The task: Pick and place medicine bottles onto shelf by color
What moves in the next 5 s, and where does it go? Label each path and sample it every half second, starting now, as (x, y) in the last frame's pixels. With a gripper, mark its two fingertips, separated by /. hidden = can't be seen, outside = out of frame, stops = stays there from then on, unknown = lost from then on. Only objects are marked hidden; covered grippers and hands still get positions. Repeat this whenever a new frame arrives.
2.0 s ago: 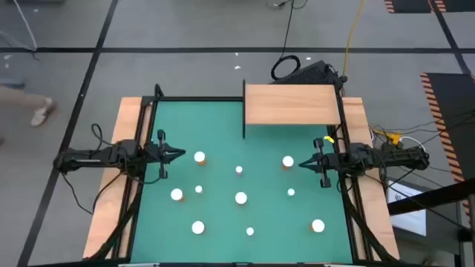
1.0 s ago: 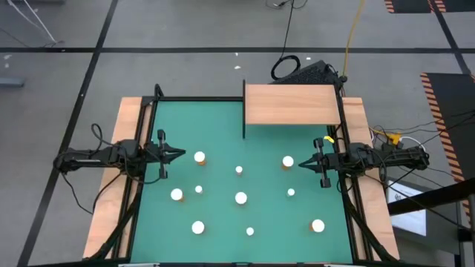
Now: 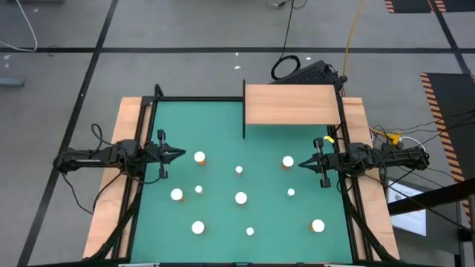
robot's left gripper: (186, 152)/(186, 153) (186, 152)/(186, 153) (186, 152)/(186, 153) (186, 152)/(186, 153) (186, 152)/(186, 153) (186, 152)/(186, 153) (181, 150)/(181, 151) (177, 140)/(177, 142) (181, 132)/(181, 133) (195, 141)/(195, 143) (205, 144)/(205, 145)
robot's right gripper: (299, 166)/(299, 166) (299, 166)/(299, 166) (299, 166)/(299, 166) (299, 166)/(299, 166) (299, 166)/(299, 166) (299, 166)/(299, 166) (299, 166)/(299, 166) (301, 163)/(301, 163) (299, 166)/(299, 166) (298, 156)/(298, 156) (302, 141)/(302, 139)

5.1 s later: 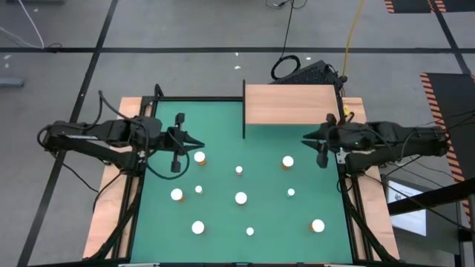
robot's right gripper: (300, 141)/(301, 137) (287, 152)/(291, 140) (286, 164)/(292, 150) (290, 169)/(296, 153) (284, 168)/(290, 153) (282, 167)/(291, 154) (283, 169)/(292, 157) (284, 165)/(290, 156) (285, 164)/(290, 157) (287, 165)/(291, 157) (288, 155)/(293, 147)

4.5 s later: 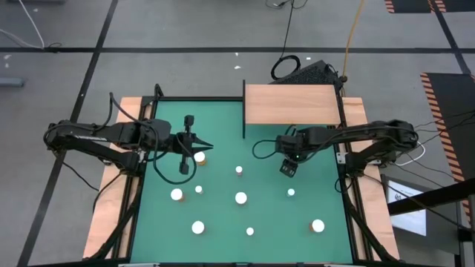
orange bottle with white cap: hidden hidden hidden hidden (321, 91) (325, 86) stops
robot's right gripper: (287, 165)/(291, 157) (288, 155)/(293, 147) (298, 125)/(304, 118) (315, 101)/(322, 95) (323, 87)/(331, 83) (324, 83)/(333, 80) (324, 80)/(334, 80) (321, 84)/(331, 84) (320, 83)/(332, 85) (318, 83)/(334, 85) (321, 76)/(337, 76)

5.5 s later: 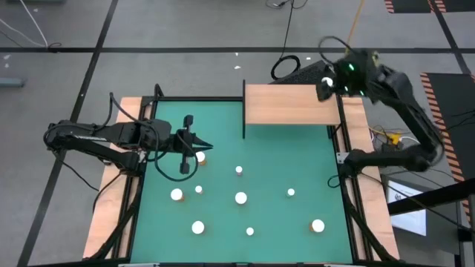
robot's left gripper: (214, 146)/(213, 148) (213, 155)/(213, 157) (214, 181)/(213, 182) (204, 178)/(204, 181) (188, 162)/(195, 171) (191, 156)/(198, 164) (194, 155)/(201, 163) (195, 152)/(203, 160) (196, 149)/(207, 160) (198, 152)/(204, 159) (207, 154)/(211, 162)
robot's right gripper: (317, 86)/(332, 80) (302, 121)/(311, 109) (280, 157)/(281, 139) (284, 173)/(281, 155) (285, 177)/(281, 158) (280, 175)/(278, 156) (280, 175)/(278, 156) (280, 175)/(278, 156) (280, 175)/(278, 156) (280, 175)/(278, 156) (278, 172)/(277, 153)

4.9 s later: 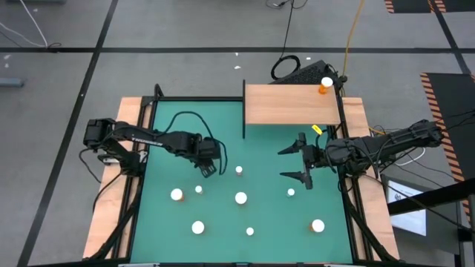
orange bottle with white cap: hidden (221, 160) (234, 166) (240, 167) (242, 170) (245, 172) (248, 171) (252, 167) (258, 157) (260, 146) (261, 149)
robot's left gripper: (204, 154)/(209, 162) (221, 152)/(223, 162) (238, 158)/(233, 170) (243, 160)/(236, 170) (245, 165)/(237, 172) (248, 167)/(240, 173) (250, 166)/(242, 173) (257, 155)/(250, 175) (245, 148)/(250, 172) (249, 146)/(258, 168) (255, 138)/(257, 160)
robot's right gripper: (280, 173)/(278, 154) (267, 173)/(267, 154) (258, 176)/(258, 158) (250, 178)/(248, 161) (250, 181)/(244, 165) (249, 182)/(243, 166) (249, 180)/(245, 172) (250, 178)/(246, 170) (256, 165)/(255, 155) (256, 154)/(256, 143) (257, 158)/(257, 147)

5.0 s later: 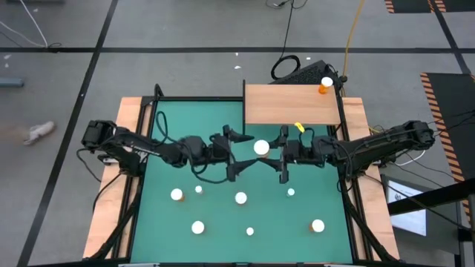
orange bottle with white cap: (261, 149) (254, 151) (254, 150) (254, 150) (255, 151) (255, 154) (253, 152) (251, 153) (246, 157) (244, 160) (244, 161)
robot's left gripper: (255, 138)/(257, 160) (255, 139)/(256, 162) (256, 145)/(256, 160) (256, 148)/(256, 159) (256, 149)/(256, 160) (256, 151)/(256, 162) (253, 148)/(253, 158) (250, 149)/(250, 159) (247, 154)/(247, 164) (248, 156)/(247, 166) (249, 158)/(248, 168)
robot's right gripper: (257, 158)/(257, 147) (249, 160)/(249, 149) (249, 158)/(249, 148) (248, 159)/(249, 148) (249, 160)/(250, 149) (262, 163)/(265, 145) (268, 162)/(273, 144) (255, 158)/(258, 137) (251, 163)/(251, 144) (249, 164)/(248, 149) (249, 166)/(248, 155)

